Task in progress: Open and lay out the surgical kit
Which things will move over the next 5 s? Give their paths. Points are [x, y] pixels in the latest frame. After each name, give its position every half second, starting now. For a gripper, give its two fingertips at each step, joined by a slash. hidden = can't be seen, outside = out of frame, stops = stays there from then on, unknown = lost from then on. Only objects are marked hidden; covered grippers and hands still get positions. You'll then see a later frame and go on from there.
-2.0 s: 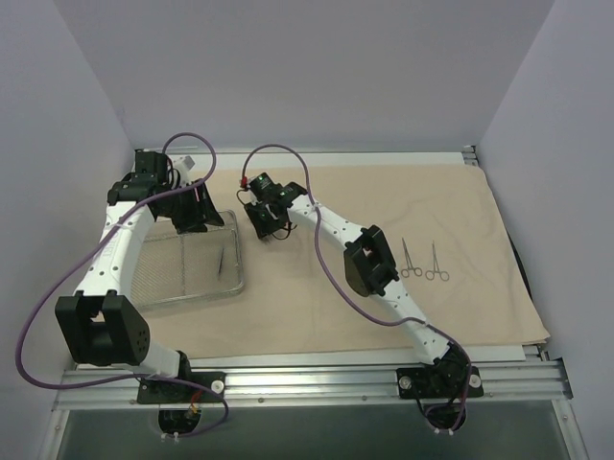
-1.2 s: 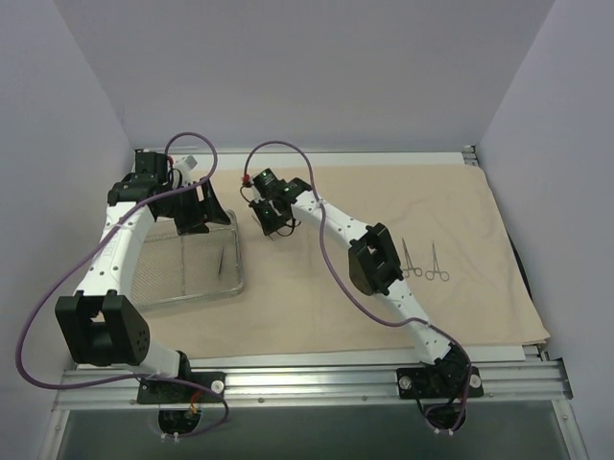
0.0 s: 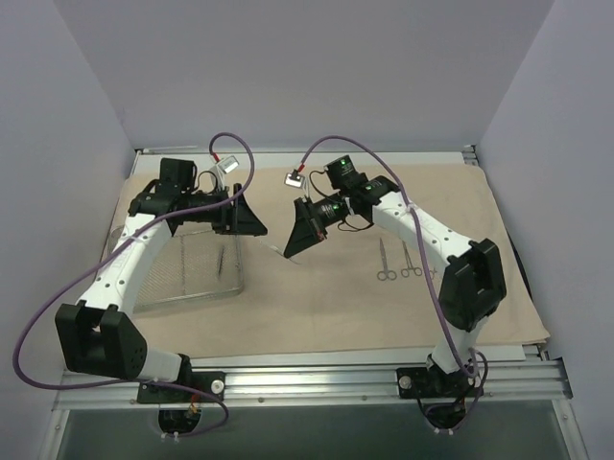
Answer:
silver metal tweezers: [279, 252] [283, 255] [285, 257] [286, 253] [273, 227] [260, 197] [261, 190] hidden [299, 172] [293, 159] [290, 156]
robot's left gripper: [257, 231]/[267, 230] [268, 239]/[275, 239] [274, 242]/[277, 241] [277, 238]/[277, 238] [265, 214]/[265, 214] [253, 182]/[253, 182] [254, 178]/[254, 178] [243, 177]/[258, 182] [252, 190]/[269, 197] [277, 196]/[290, 199] [275, 182]/[290, 186]
robot's right gripper: [285, 255]/[285, 255] [287, 258]/[288, 258] [291, 259]/[291, 259] [292, 256]/[292, 255] [292, 203]/[307, 211] [268, 174]/[278, 197] [246, 175]/[250, 190] [246, 181]/[247, 187] [292, 174]/[294, 179] [282, 158]/[284, 160] [280, 162]/[283, 166]

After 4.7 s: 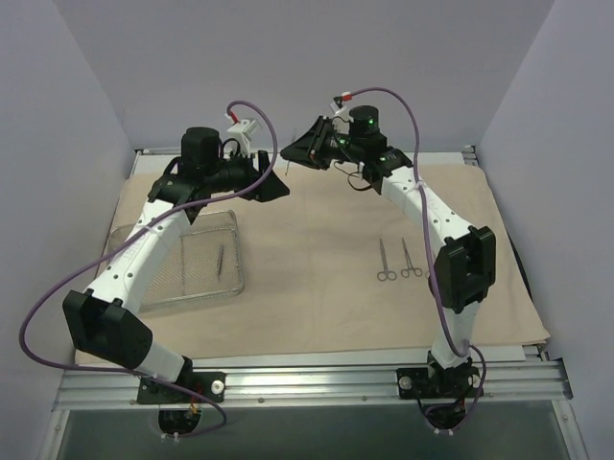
silver metal tweezers: [291, 152] [290, 158] [289, 163] [301, 177] [323, 194] [314, 178] [305, 174] [297, 174] [289, 176] [282, 180] [280, 179]
robot's left gripper: [275, 186]/[289, 190] [280, 183]/[293, 187] [286, 185]/[286, 185] [284, 186]/[284, 186] [259, 193]/[277, 197] [289, 199]/[297, 200] [296, 190]/[297, 190] [300, 189]/[301, 190] [295, 188]/[295, 188] [286, 194]/[286, 194] [285, 192]/[285, 192]
robot's right gripper: [281, 153]/[284, 156] [278, 163]/[281, 167] [278, 160]/[289, 169] [285, 165]/[288, 167] [325, 197]/[328, 200] [314, 168]/[315, 169] [304, 162]/[304, 163] [294, 175]/[295, 176] [288, 156]/[296, 159] [281, 170]/[290, 172] [284, 170]/[295, 173]

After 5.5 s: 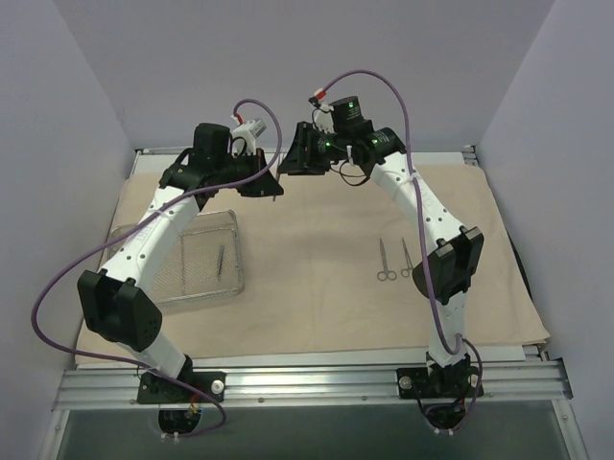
silver metal tweezers: [278, 176] [278, 176] [278, 176] [278, 176] [280, 177] [281, 177] [304, 190] [351, 250] [359, 258] [362, 267] [363, 266]
robot's left gripper: [283, 190]/[283, 190] [284, 189]/[284, 189] [282, 189]/[282, 189] [283, 189]/[283, 189] [286, 191]/[286, 191] [287, 192]/[287, 192] [263, 193]/[285, 192] [220, 197]/[246, 192] [198, 209]/[226, 201] [193, 219]/[222, 210] [194, 242]/[221, 233]
robot's right gripper: [278, 171]/[288, 173] [277, 171]/[288, 173] [277, 172]/[287, 174] [276, 176]/[287, 178] [276, 174]/[285, 176] [278, 175]/[283, 176] [296, 183]/[298, 183] [349, 250]/[352, 250] [357, 256]/[360, 256] [361, 265]/[364, 265] [357, 261]/[368, 260]

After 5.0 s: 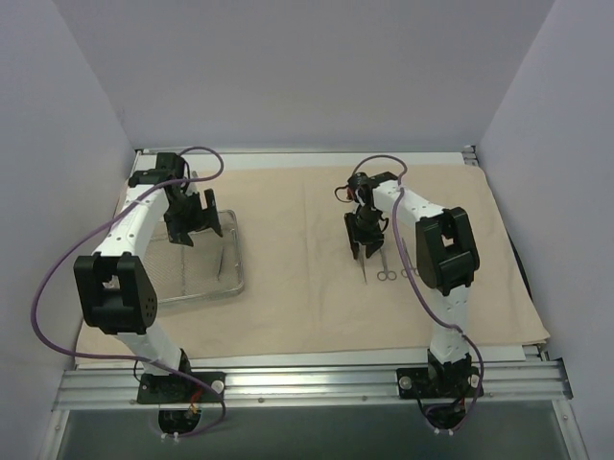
silver metal tweezers: [221, 262] [221, 262] [221, 262] [220, 263] [211, 253] [253, 220] [284, 239] hidden hidden hidden hidden
robot's left gripper: [194, 244]/[221, 235] [201, 258]/[220, 253] [206, 276]/[223, 273] [212, 277]/[219, 276] [210, 268]/[210, 268] [255, 236]/[255, 236] [287, 254]/[287, 254] [310, 278]/[310, 278] [317, 290]/[317, 290] stops
robot's right gripper: [356, 257]/[368, 256] [362, 230]/[374, 229] [364, 225]/[376, 225] [363, 225]/[375, 225] [362, 219]/[374, 219] [308, 196]/[318, 190] [328, 237]/[333, 221] [339, 253]/[334, 230] [327, 273]/[318, 256] [332, 277]/[323, 263] [335, 273]/[328, 262]

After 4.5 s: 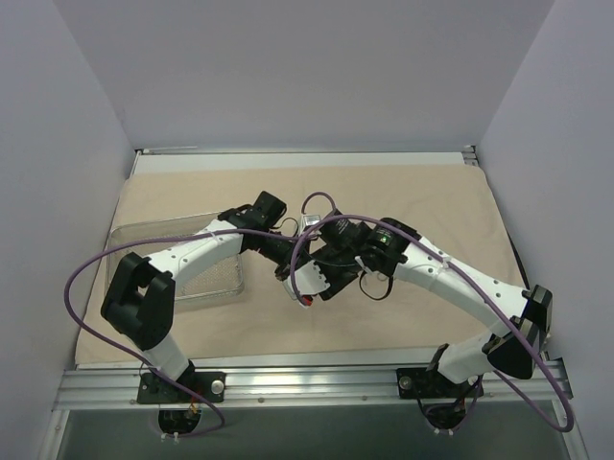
silver metal tweezers: hidden hidden hidden hidden [319, 249] hidden hidden hidden [350, 266] stops
robot's left gripper: [318, 292]/[318, 292] [319, 294]/[319, 294] [317, 294]/[319, 292] [272, 267]/[288, 260] [223, 239]/[243, 228] [219, 241]/[240, 229] [220, 242]/[241, 230] [220, 239]/[241, 227] stops
robot's right gripper: [330, 276]/[321, 262] [336, 275]/[328, 263] [335, 270]/[333, 266] [345, 273]/[343, 269] [332, 264]/[333, 260] [337, 269]/[341, 268] [353, 272]/[357, 271] [354, 278]/[358, 278] [353, 278]/[356, 278] stops

